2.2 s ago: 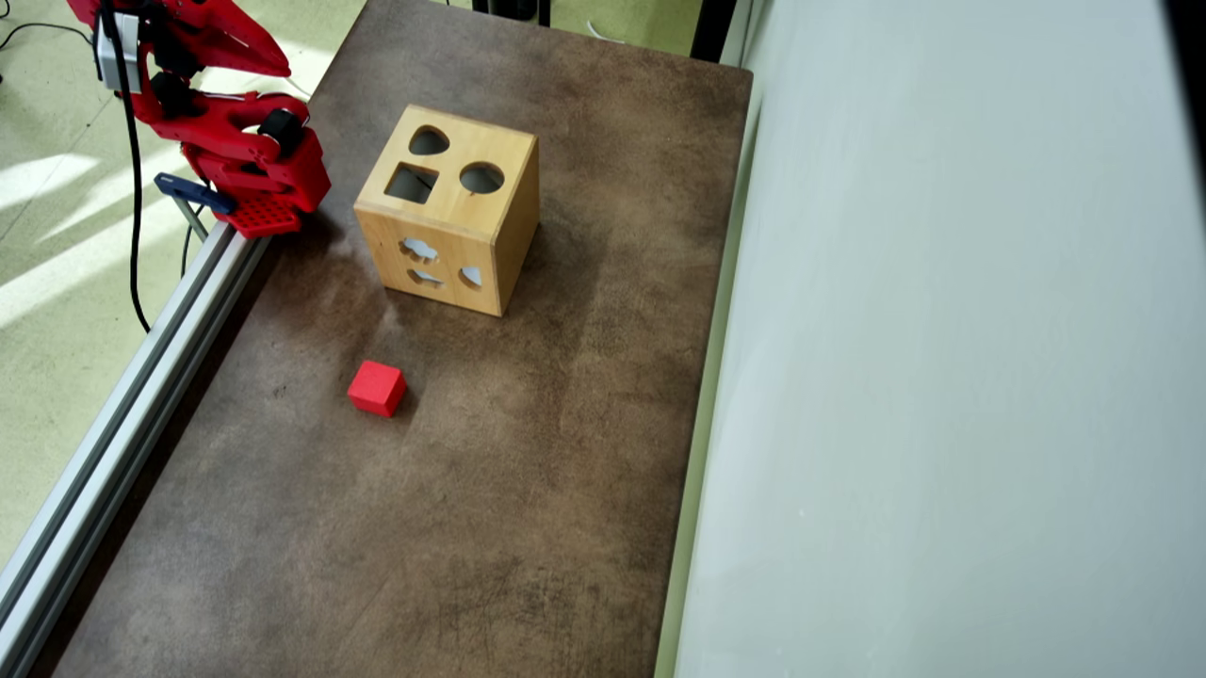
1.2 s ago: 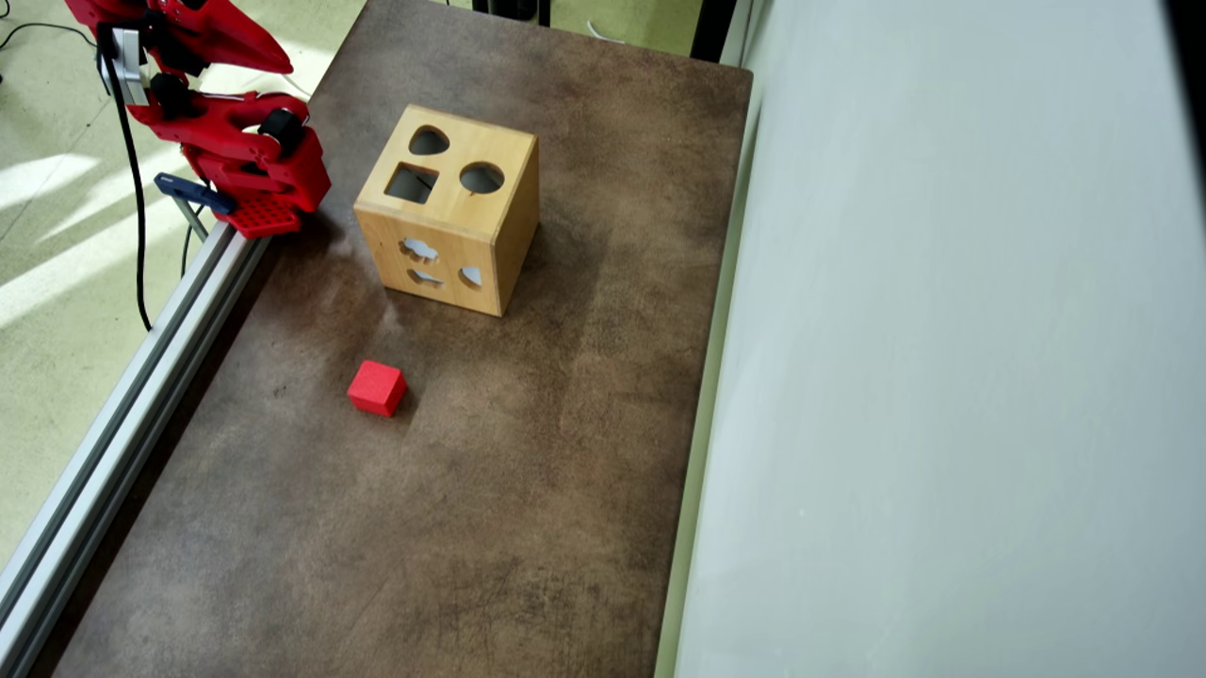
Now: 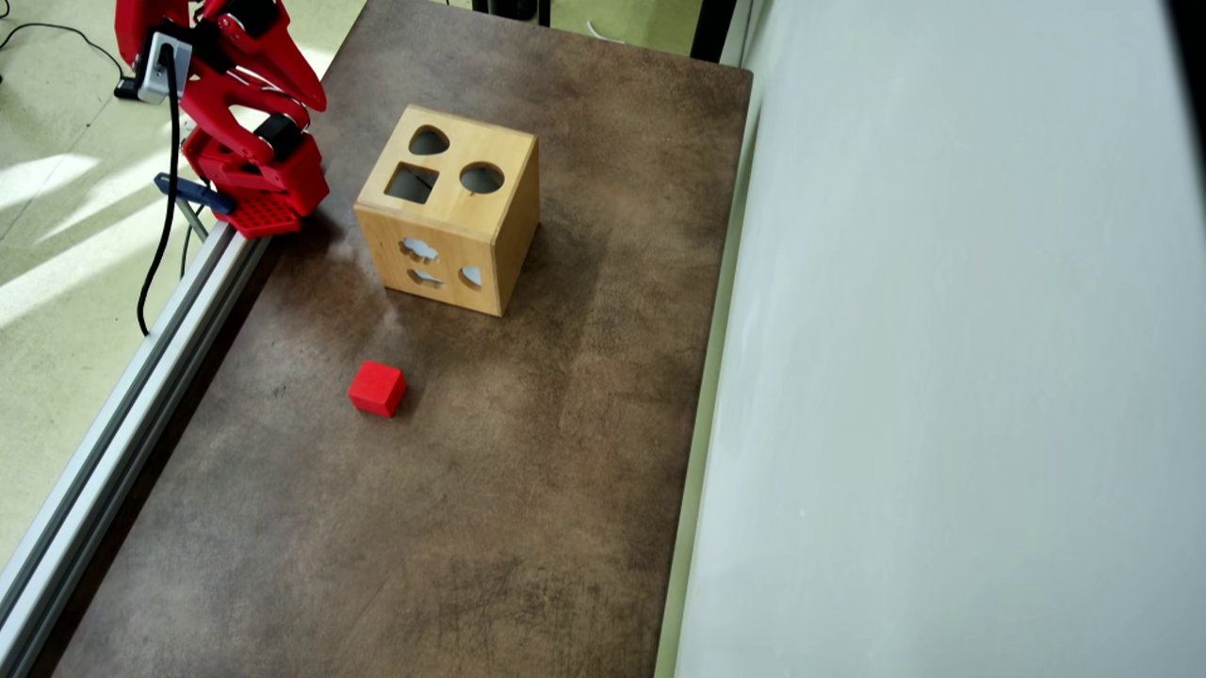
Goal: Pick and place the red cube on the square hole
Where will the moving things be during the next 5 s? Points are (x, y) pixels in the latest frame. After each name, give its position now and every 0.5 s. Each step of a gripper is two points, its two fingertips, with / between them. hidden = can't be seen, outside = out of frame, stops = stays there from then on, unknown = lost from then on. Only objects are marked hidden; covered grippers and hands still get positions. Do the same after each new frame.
gripper: (336, 116)/(335, 116) (339, 172)/(338, 171) (329, 220)/(329, 219) (333, 241)/(332, 241) (339, 290)/(338, 289) (339, 289)/(339, 289) (339, 289)/(339, 289) (344, 299)/(329, 292) (344, 299)/(311, 285) (339, 289)/(306, 274) (339, 289)/(301, 270)

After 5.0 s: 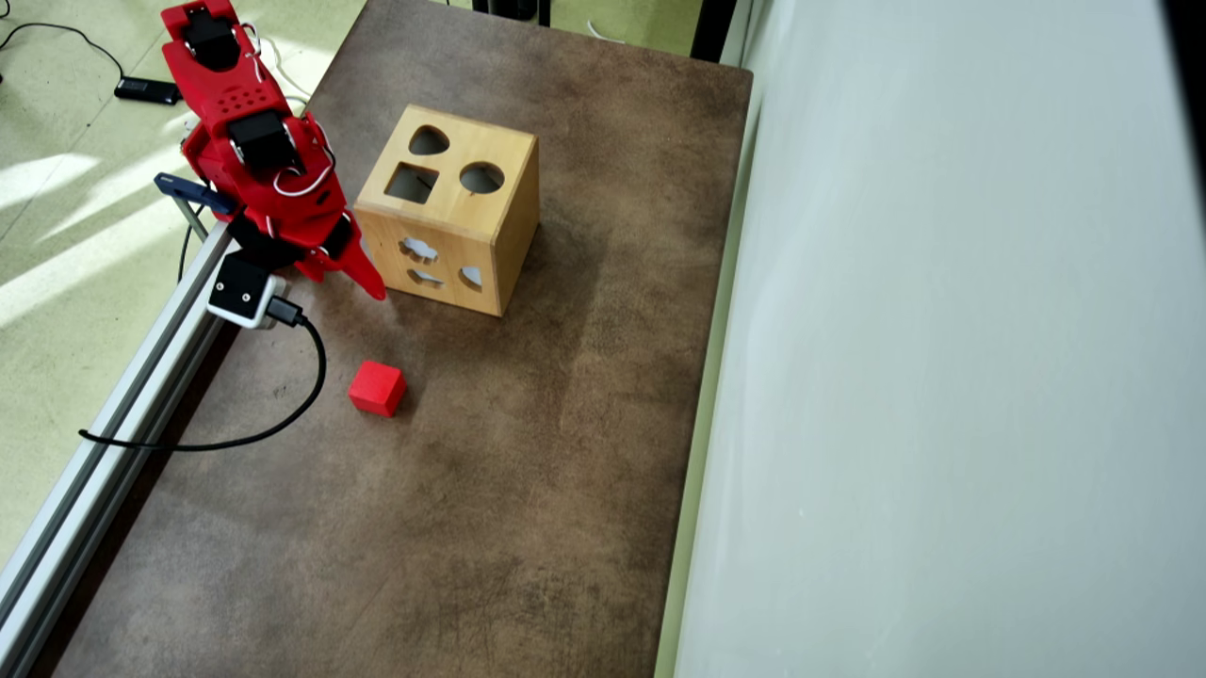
gripper: (339, 289)/(301, 270) (343, 299)/(301, 278) (337, 360)/(299, 334) (340, 364)/(302, 337) (346, 362)/(304, 340) (354, 343)/(309, 323) (357, 342)/(312, 321) (366, 364)/(322, 344) (367, 367)/(324, 347) (370, 382)/(328, 362) (373, 390)/(331, 371)

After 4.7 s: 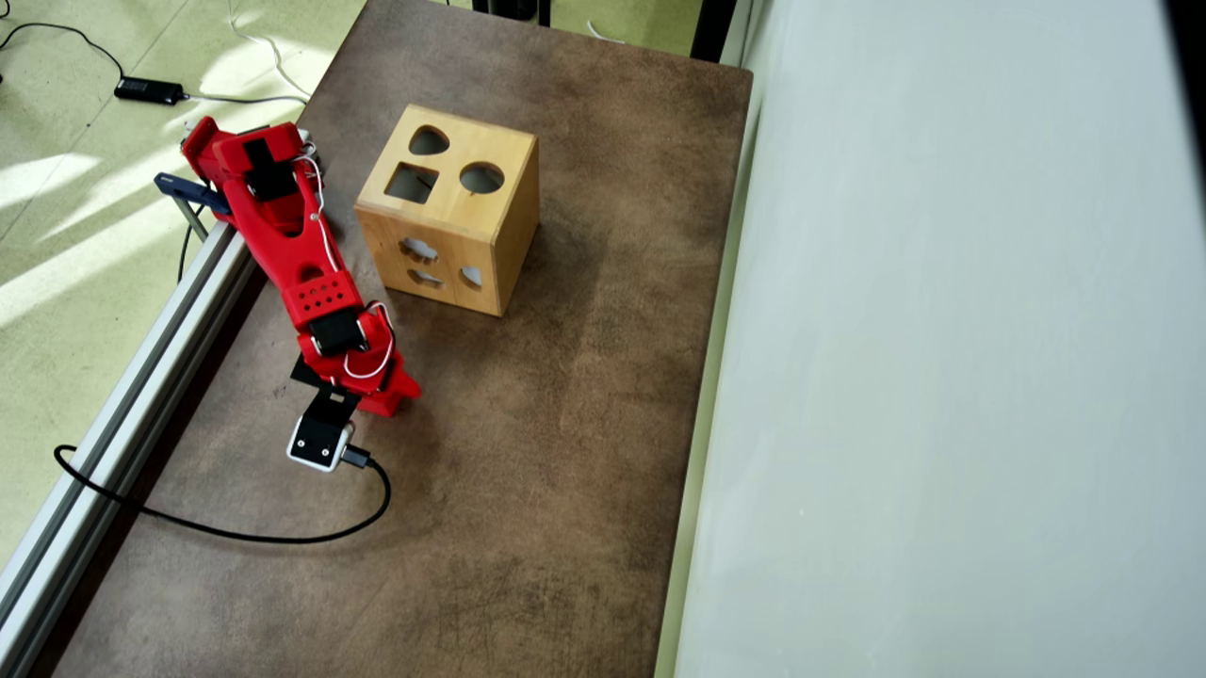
red cube: (377, 390) (377, 390) (377, 390) (377, 390) (366, 367) (347, 335) (334, 308) (322, 281) (380, 228) (424, 183) (421, 164)
gripper: (369, 382)/(328, 363) (373, 390)/(331, 371) (373, 390)/(347, 378) (373, 390)/(349, 379) (363, 370)/(338, 358) (348, 338)/(322, 327) (338, 316)/(310, 305) (323, 286)/(300, 275) (371, 247)/(349, 238) (424, 196)/(401, 190) (421, 168)/(398, 161)

